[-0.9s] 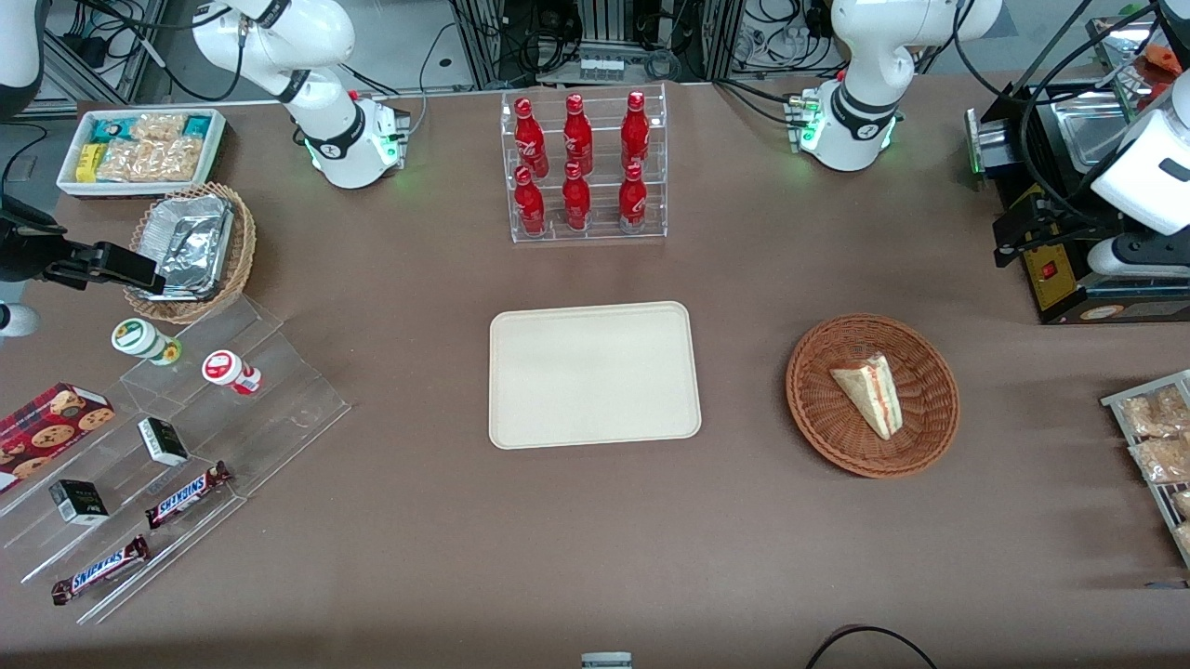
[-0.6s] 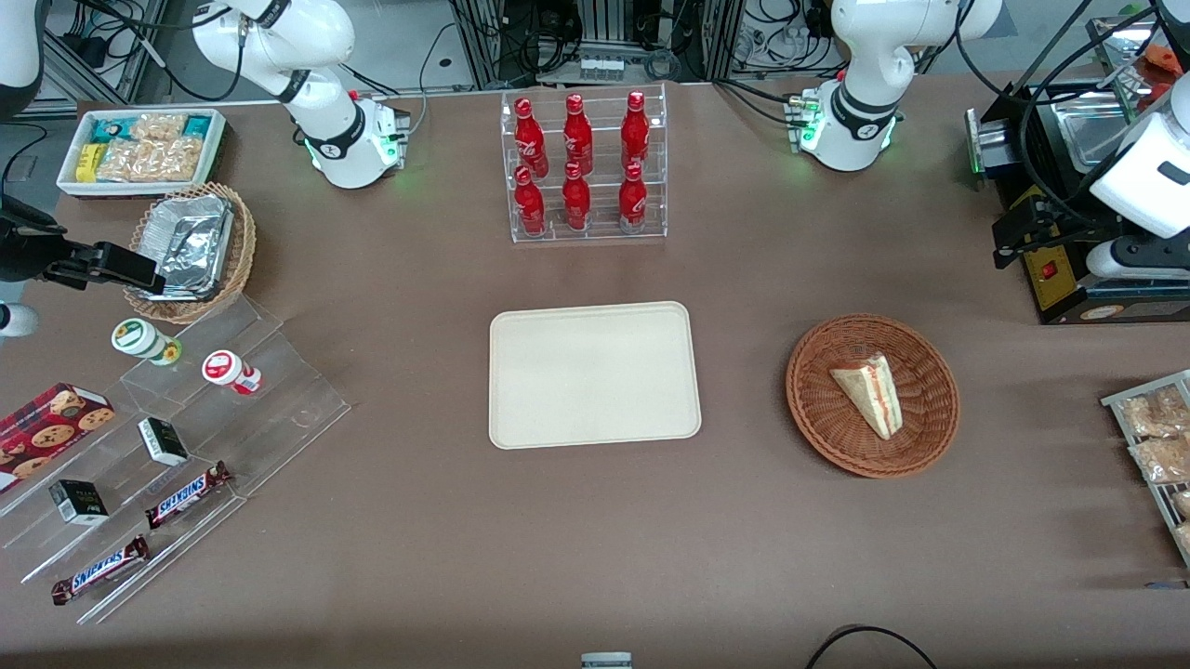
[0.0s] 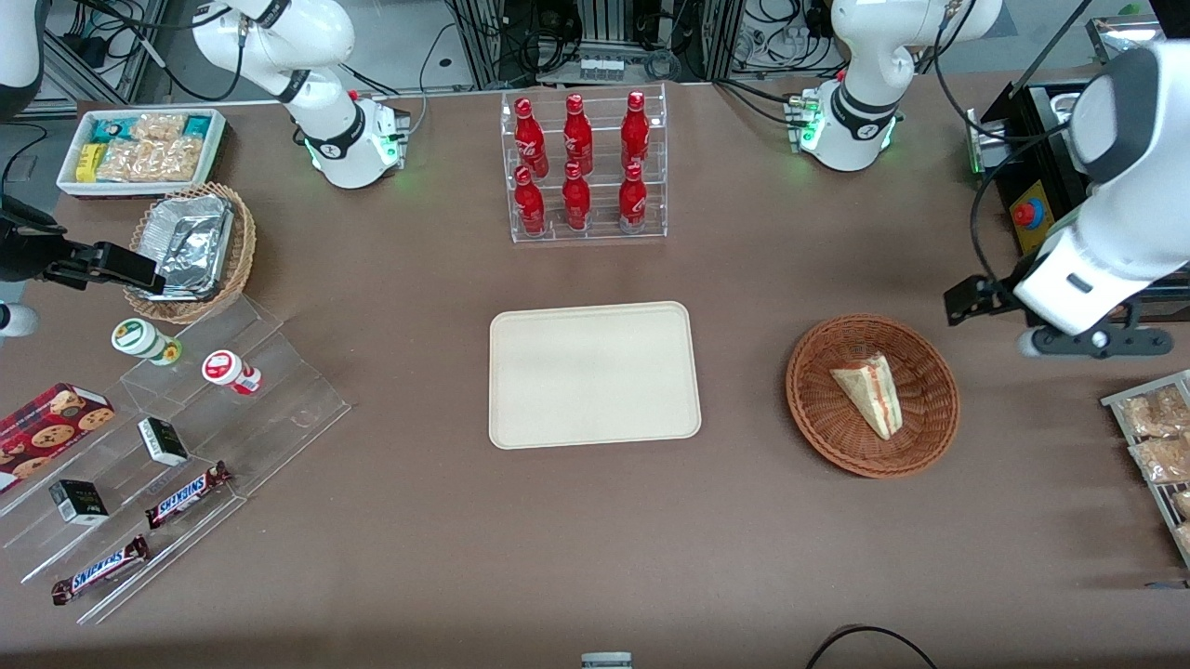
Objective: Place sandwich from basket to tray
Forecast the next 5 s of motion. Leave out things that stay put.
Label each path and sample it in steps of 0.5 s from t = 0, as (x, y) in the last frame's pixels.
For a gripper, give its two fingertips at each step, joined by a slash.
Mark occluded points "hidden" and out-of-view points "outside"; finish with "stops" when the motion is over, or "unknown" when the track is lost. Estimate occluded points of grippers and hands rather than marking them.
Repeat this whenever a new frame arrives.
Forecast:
wedge sandwich: (870, 394) (870, 394) (870, 394) (870, 394) (870, 394) (873, 394) (887, 399) (785, 386) (668, 373) (622, 368) (601, 367)
gripper: (952, 320)/(1023, 320) (897, 364)/(953, 350) (867, 378)/(917, 360) (857, 380)/(905, 363) (850, 383)/(889, 368) (868, 378)/(882, 372) (889, 373)/(899, 370) (779, 355)/(790, 354) (662, 339)/(671, 339) (611, 344)/(620, 344) (597, 344)/(605, 345)

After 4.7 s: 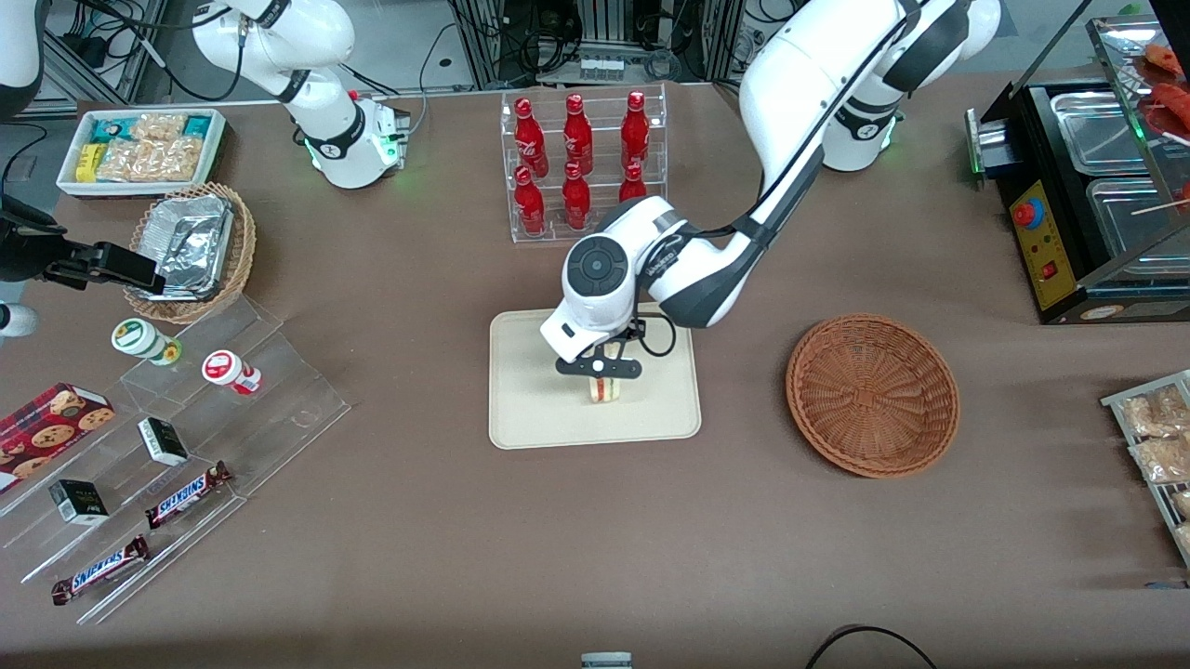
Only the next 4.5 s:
gripper: (600, 340)/(608, 341) (597, 347)/(605, 348) (584, 350)/(611, 351) (576, 351)/(629, 351) (651, 339)/(715, 328) (789, 346)/(860, 336) (906, 320)/(982, 318) (950, 306)/(1028, 302) (991, 304)/(1071, 299) (1001, 269)/(1085, 265)

